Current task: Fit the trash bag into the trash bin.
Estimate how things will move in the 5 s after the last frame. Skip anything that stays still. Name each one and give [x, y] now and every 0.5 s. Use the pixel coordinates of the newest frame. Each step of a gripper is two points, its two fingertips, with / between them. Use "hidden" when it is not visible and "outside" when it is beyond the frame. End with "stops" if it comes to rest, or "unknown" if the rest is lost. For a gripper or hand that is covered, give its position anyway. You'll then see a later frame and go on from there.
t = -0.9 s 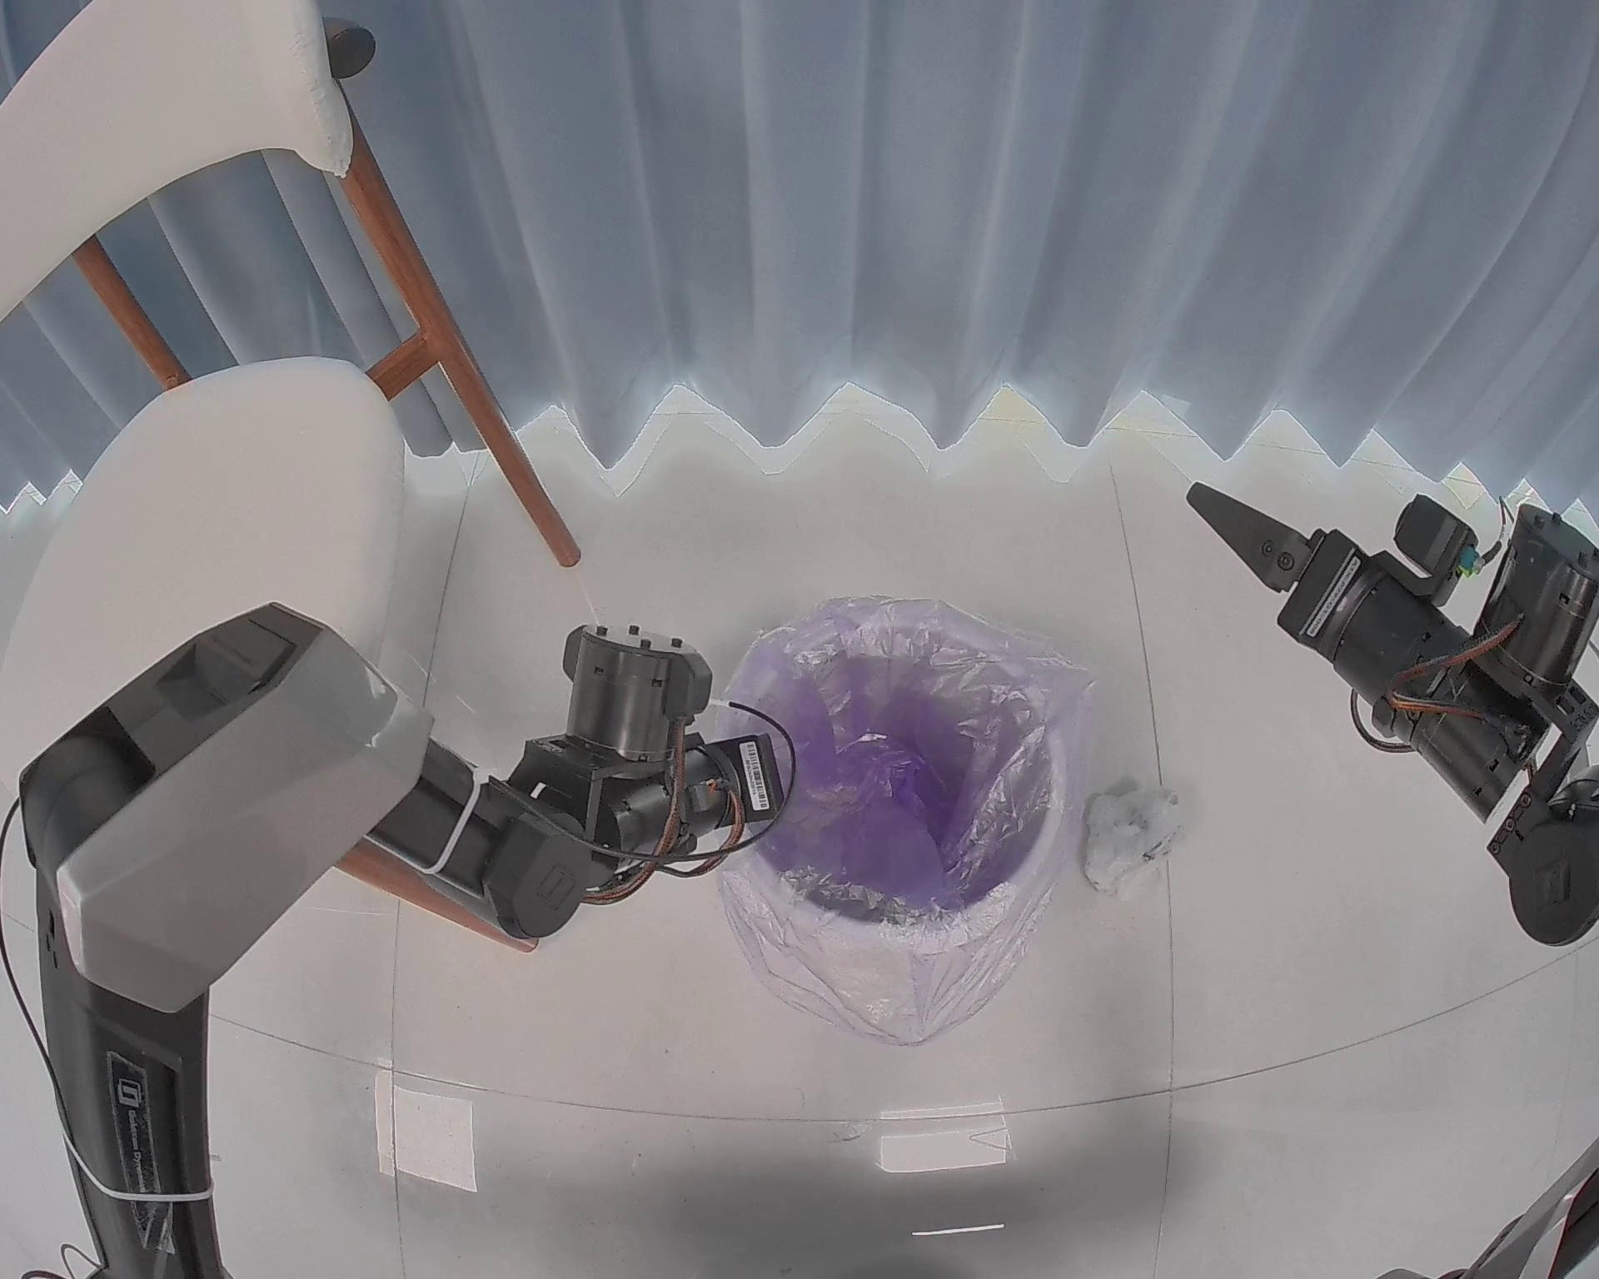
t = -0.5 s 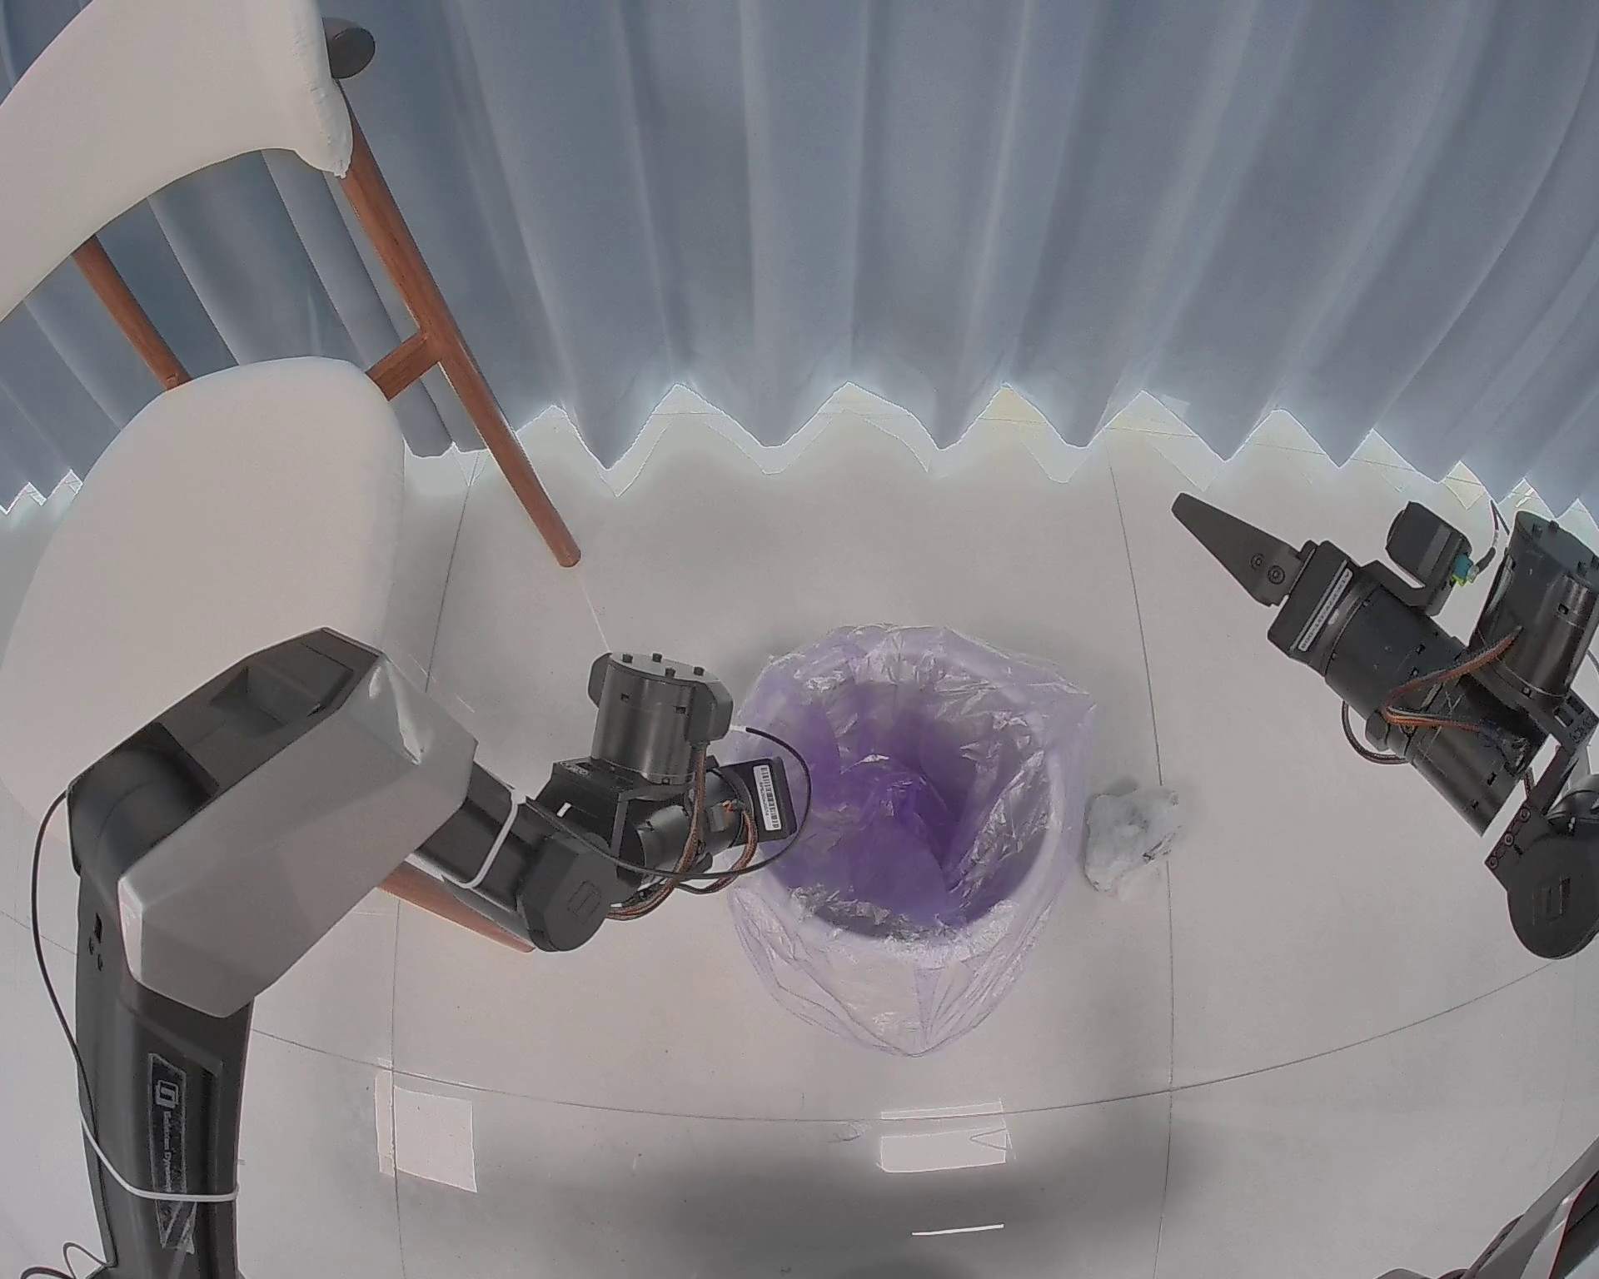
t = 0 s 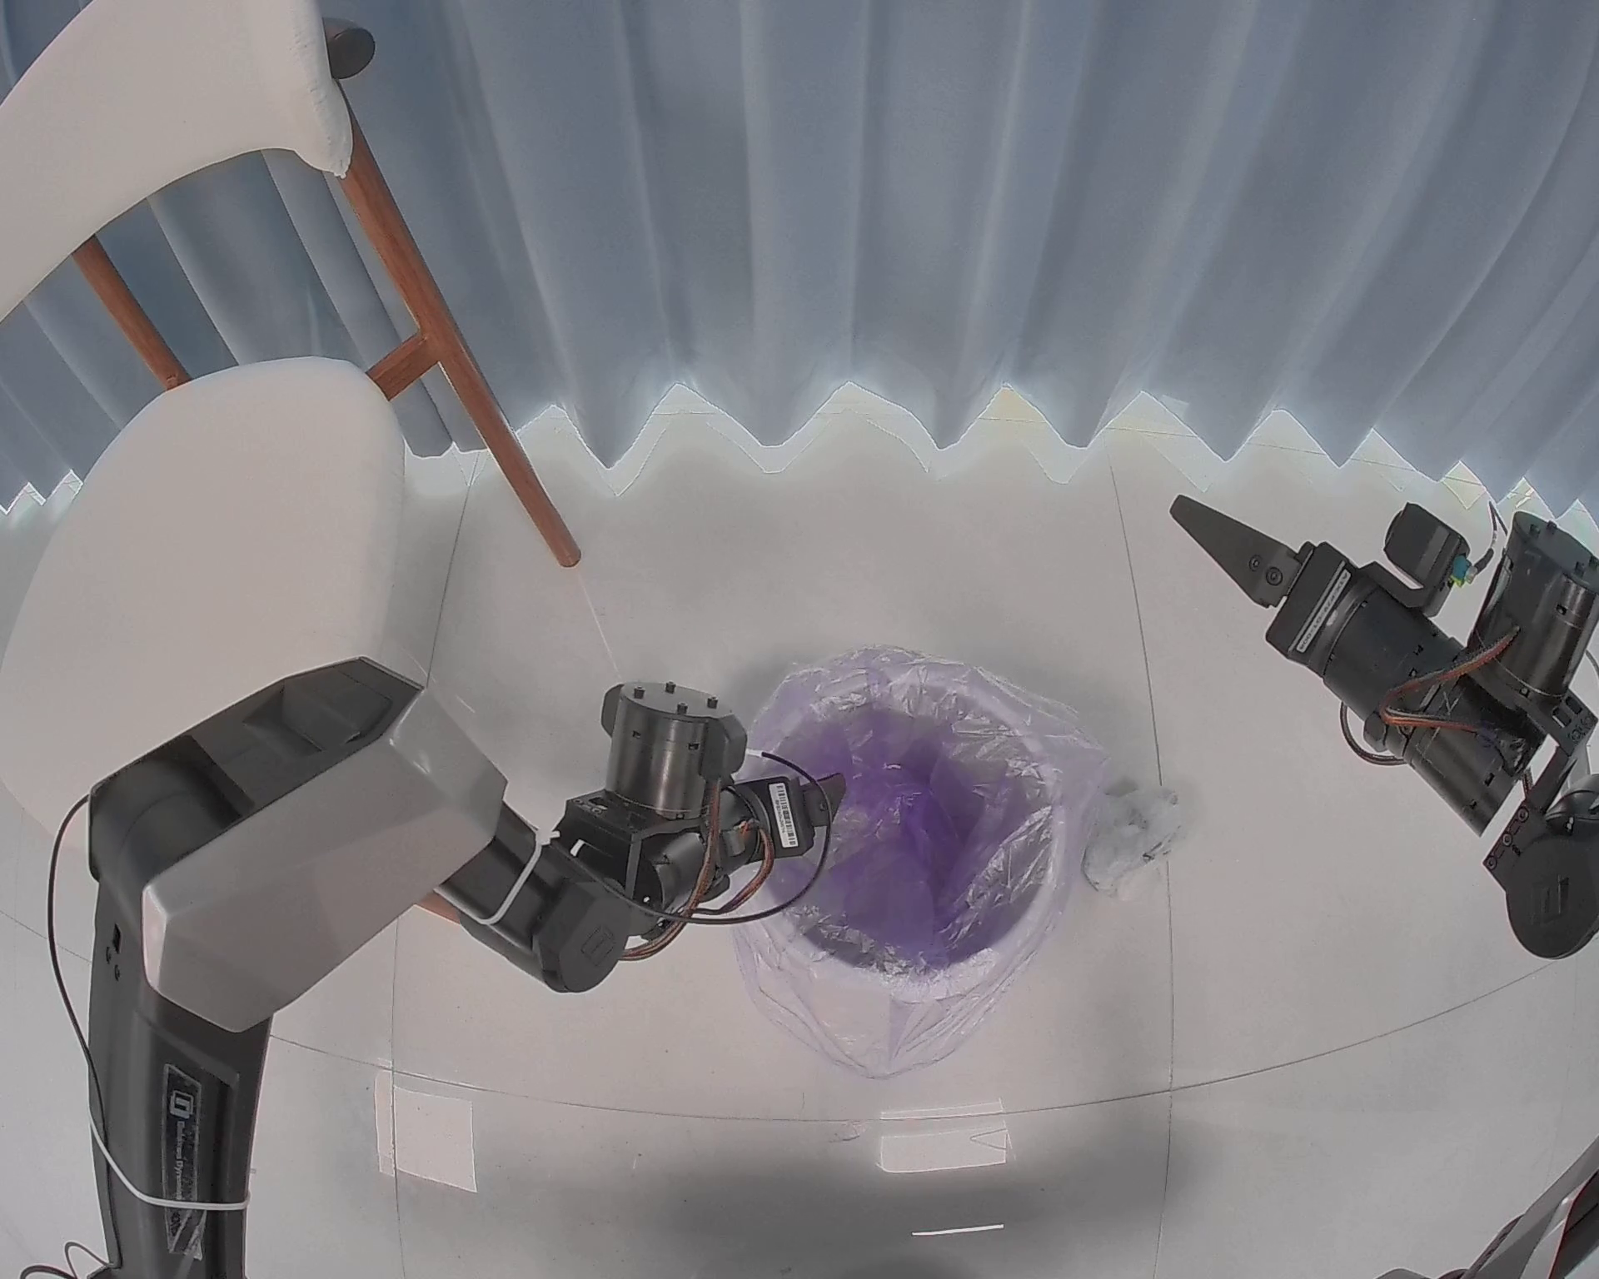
purple trash bag: [907, 849] [907, 849] [906, 842] [903, 807] [899, 779] stops
round trash bin: [904, 834] [904, 834] [903, 827] [899, 790] [897, 762] stops
crumpled white wad: [1132, 834] [1132, 834] [1130, 830] [1123, 809] [1119, 789] [1142, 780] [1173, 705] [1130, 704] [1012, 725] [938, 714] [913, 719]
robot's left gripper: [724, 797]/[837, 779] [648, 665]/[780, 638] [409, 376]/[488, 269] [334, 325]/[367, 191] [313, 317]/[339, 181] [328, 340]/[358, 210] [333, 344]/[366, 217] [347, 351]/[393, 238] [450, 434]/[529, 353] [491, 473]/[582, 406] [489, 475]/[580, 410]
robot's right gripper: [1182, 514]/[1258, 558] [1180, 554]/[1263, 593] [1165, 745]/[1257, 757] [1132, 754]/[1219, 764] [1116, 739]/[1198, 749] [1163, 756]/[1171, 757] [1200, 652]/[1209, 654] [1160, 605]/[1170, 607] [1035, 659]/[1046, 660] [958, 660]/[969, 660] [931, 657]/[955, 655]

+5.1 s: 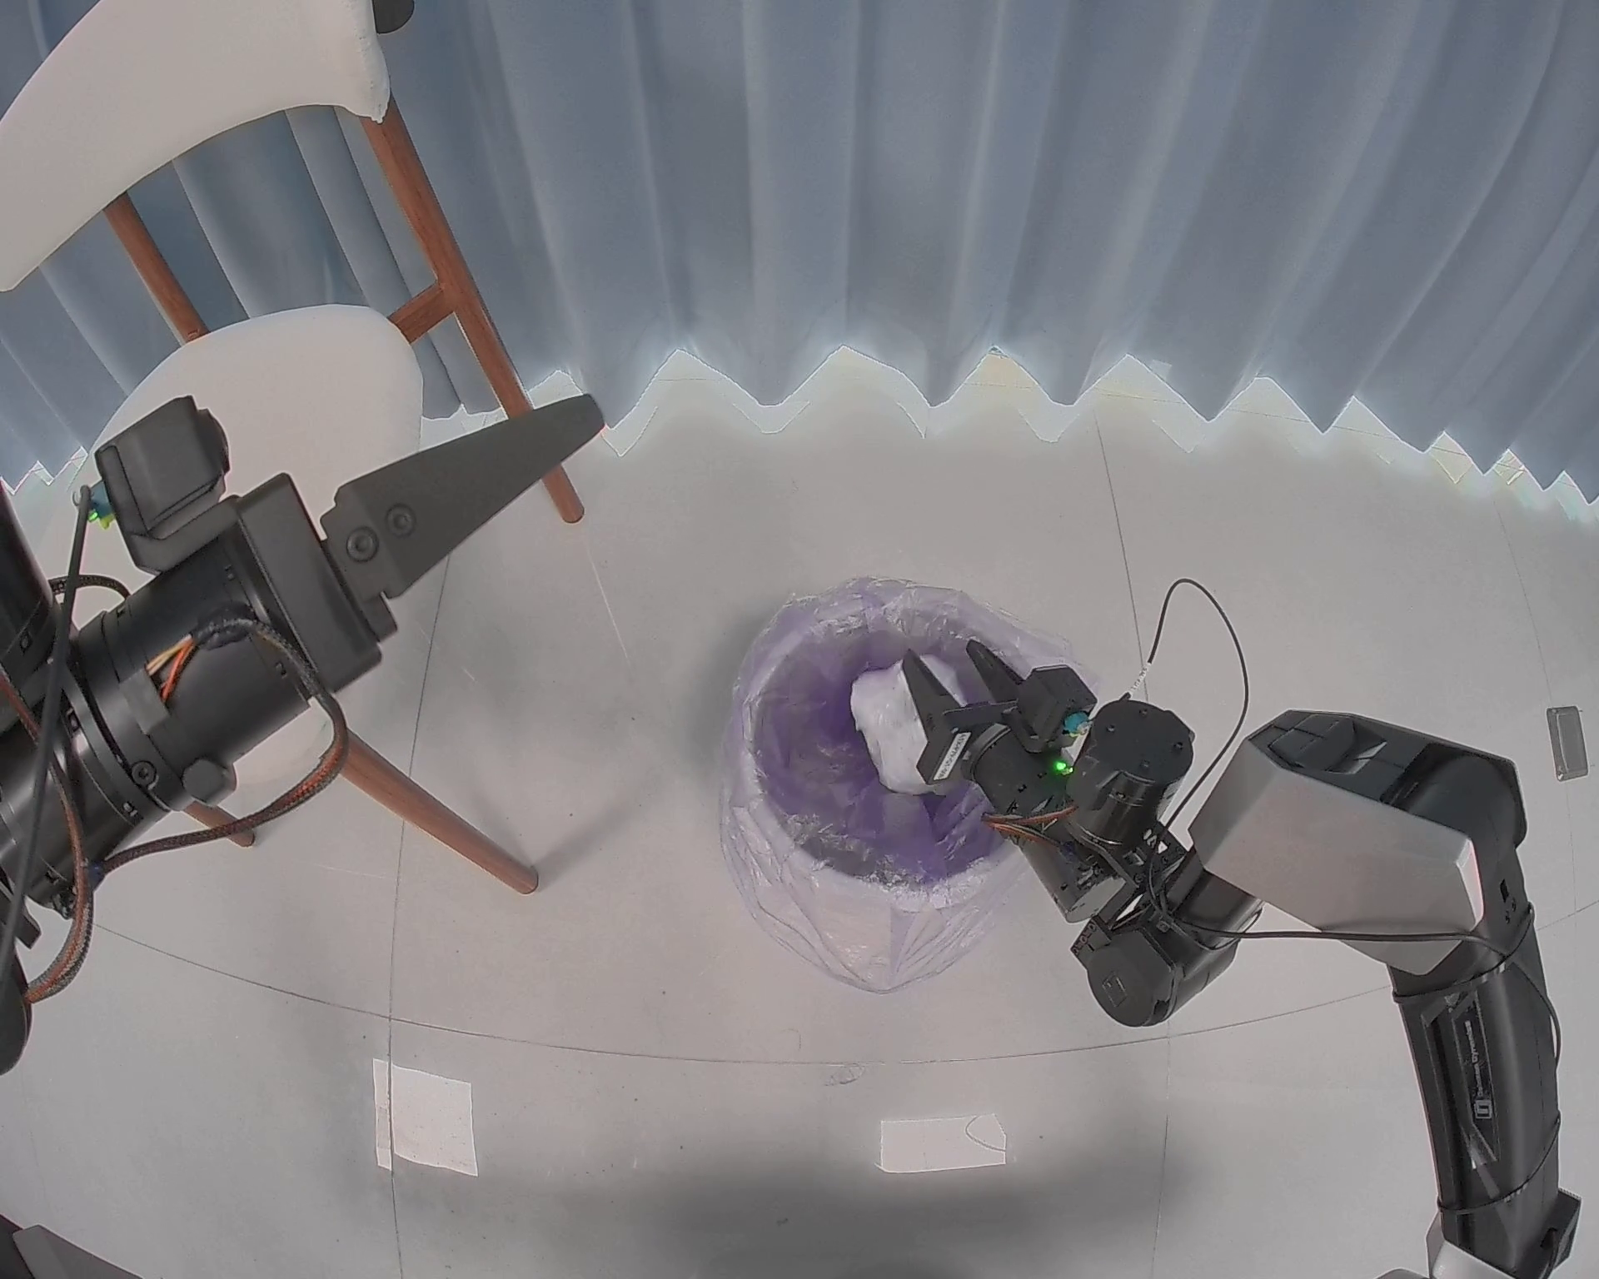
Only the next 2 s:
crumpled white wad: [909, 724] [904, 767] stops
robot's left gripper: [489, 477]/[581, 412] [477, 469]/[581, 428] [308, 523]/[425, 532] [82, 768]/[172, 837] [74, 1048]/[184, 1101]
robot's right gripper: [914, 660]/[971, 654] [936, 579]/[1052, 579] [1217, 618]/[1326, 609] [1470, 823]/[1549, 786] [1494, 1065]/[1577, 1012]

